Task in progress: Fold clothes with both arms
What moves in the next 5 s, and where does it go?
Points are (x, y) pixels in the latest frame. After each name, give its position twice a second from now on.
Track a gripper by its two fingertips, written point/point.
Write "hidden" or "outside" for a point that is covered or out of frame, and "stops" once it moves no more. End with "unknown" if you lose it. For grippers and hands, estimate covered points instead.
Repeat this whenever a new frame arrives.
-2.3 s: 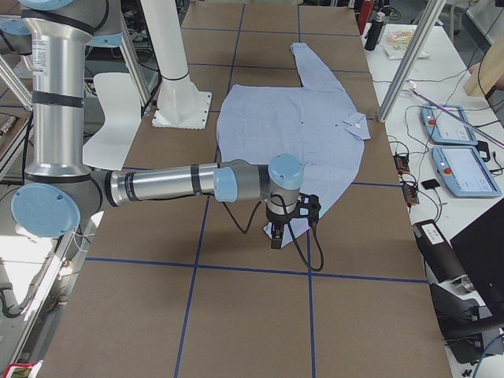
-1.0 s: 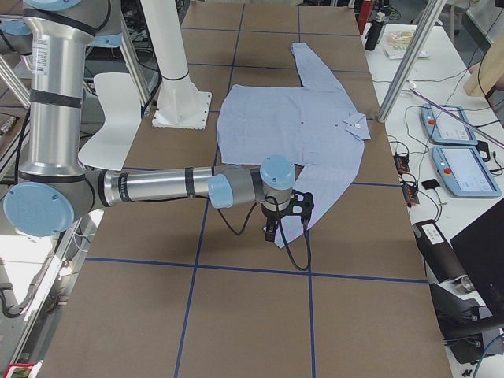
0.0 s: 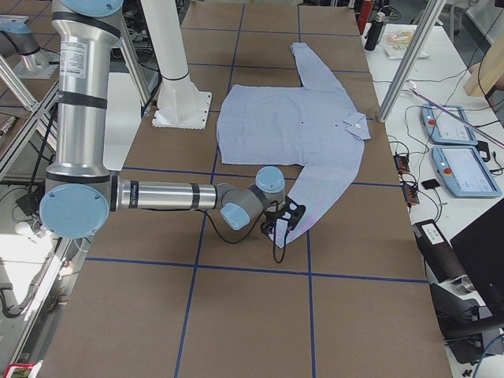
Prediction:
light blue shirt: (301, 135) (301, 135) (301, 135) (301, 135) (301, 135) (301, 135) (300, 130) (298, 126) (297, 123) (295, 121) (294, 120)
robot's right gripper: (282, 215)/(271, 232) (279, 221)/(268, 236) (276, 224)/(265, 237) (273, 223)/(263, 235) (267, 229)/(267, 229) (272, 214)/(272, 215) (303, 169)/(302, 169) (322, 129)/(321, 129) (324, 104)/(324, 104) (319, 95)/(319, 95) (316, 88)/(316, 88)

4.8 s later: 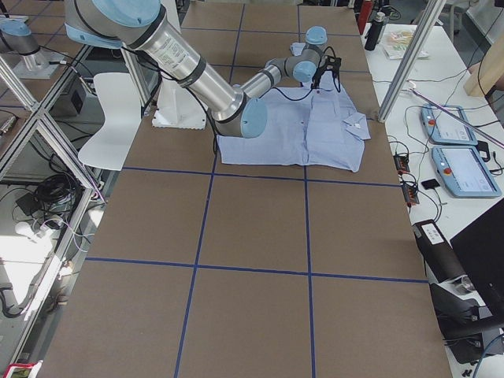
robot's left gripper: outside/(283, 0) outside/(283, 0) outside/(283, 0) (289, 1)/(285, 6) (289, 20)/(287, 24) (290, 37)/(290, 40) (291, 43)/(291, 46) (291, 47)/(291, 50) (292, 49)/(292, 51) (296, 50)/(296, 50) (312, 46)/(312, 46)
robot's right gripper: (317, 90)/(317, 90) (315, 87)/(315, 87) (316, 82)/(315, 88) (321, 70)/(316, 86) (330, 91)/(322, 106) (335, 114)/(328, 131) (337, 124)/(330, 141) (336, 127)/(329, 145) (334, 130)/(326, 148) (335, 134)/(327, 152) (333, 159)/(330, 178)

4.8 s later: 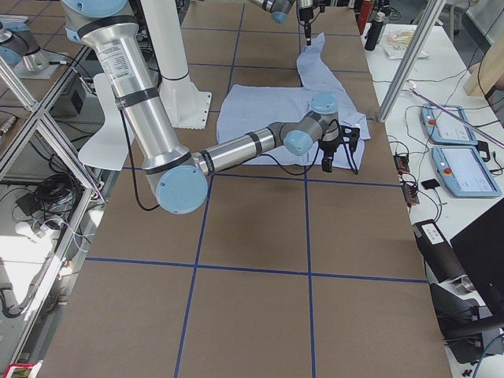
robot's left gripper: (306, 47)/(306, 47) (316, 53)/(316, 53) (312, 75)/(312, 75) (311, 92)/(311, 92) (309, 101)/(309, 101) (307, 105)/(306, 107) (307, 101)/(306, 104) (301, 73)/(297, 77) (292, 50)/(287, 53) (285, 45)/(280, 48) (282, 43)/(278, 47)
robot's right gripper: (334, 149)/(329, 168) (330, 179)/(326, 199) (327, 197)/(322, 219) (325, 203)/(320, 225) (326, 204)/(321, 226) (326, 204)/(321, 226) (326, 199)/(321, 221) (312, 180)/(302, 201) (291, 158)/(276, 175) (263, 148)/(248, 162) (242, 149)/(227, 160)

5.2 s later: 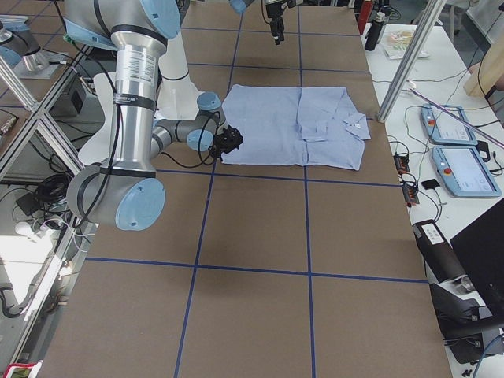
robot's left gripper: (282, 43)/(278, 46) (282, 43)/(277, 46) (281, 43)/(277, 46) (281, 43)/(278, 46) (281, 42)/(277, 46) (281, 42)/(277, 45) (278, 42)/(276, 45) (260, 53)/(261, 56) (238, 70)/(240, 75) (236, 77)/(239, 83) (236, 81)/(239, 86)
robot's right gripper: (238, 149)/(223, 160) (235, 152)/(221, 163) (234, 154)/(221, 163) (231, 156)/(221, 163) (230, 158)/(220, 164) (227, 161)/(222, 163) (224, 159)/(223, 159) (222, 154)/(221, 154) stops

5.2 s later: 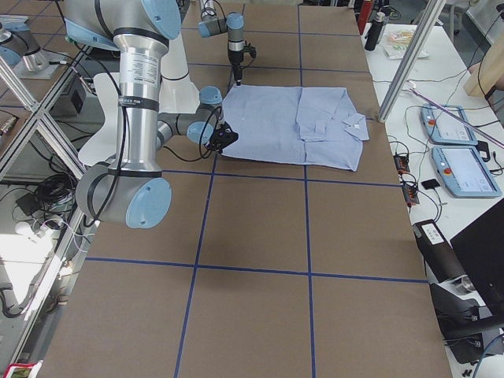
light blue shirt: (291, 126) (291, 126) (291, 126) (288, 124) (285, 122) (282, 120) (283, 120) (292, 123) (303, 123) (310, 123) (312, 124)
robot's left gripper: (236, 82)/(239, 87) (236, 83)/(238, 87) (237, 85)/(238, 88) (237, 86)/(238, 86) (236, 77)/(236, 77) (230, 68)/(230, 68) (233, 64)/(233, 64) (266, 61)/(267, 61) (296, 54)/(296, 54) (314, 60)/(314, 60) (326, 71)/(326, 71)
robot's right gripper: (220, 153)/(220, 153) (221, 153)/(220, 153) (221, 152)/(221, 152) (221, 152)/(221, 152) (219, 149)/(219, 149) (212, 141)/(211, 141) (219, 136)/(219, 136) (261, 128)/(261, 128) (300, 128)/(300, 128) (326, 137)/(325, 138) (339, 149)/(339, 149)

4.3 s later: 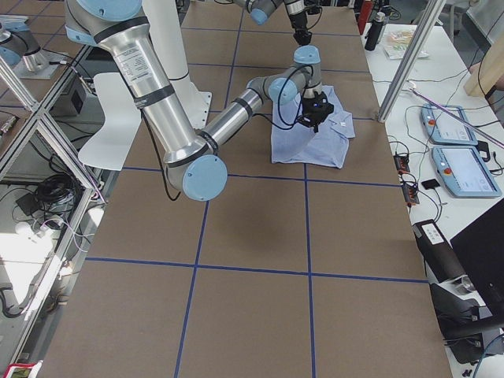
light blue shirt: (310, 123) (311, 123) (313, 124) (313, 125) (313, 125) (313, 125) (313, 125) (313, 125) (307, 126) (285, 130) (264, 134)
robot's left gripper: (306, 55)/(306, 55) (321, 67)/(321, 67) (329, 75)/(329, 75) (332, 79)/(332, 79) (332, 75)/(337, 77) (328, 65)/(335, 67) (327, 64)/(333, 65) (327, 63)/(334, 65) (327, 63)/(334, 64) (327, 63)/(334, 64) (325, 61)/(331, 61)
robot's right gripper: (316, 132)/(316, 132) (334, 145)/(333, 145) (342, 154)/(341, 154) (342, 159)/(341, 160) (348, 152)/(337, 158) (323, 148)/(307, 158) (299, 150)/(282, 159) (292, 154)/(277, 162) (285, 159)/(281, 161) (268, 149)/(268, 149) (219, 135)/(218, 135)

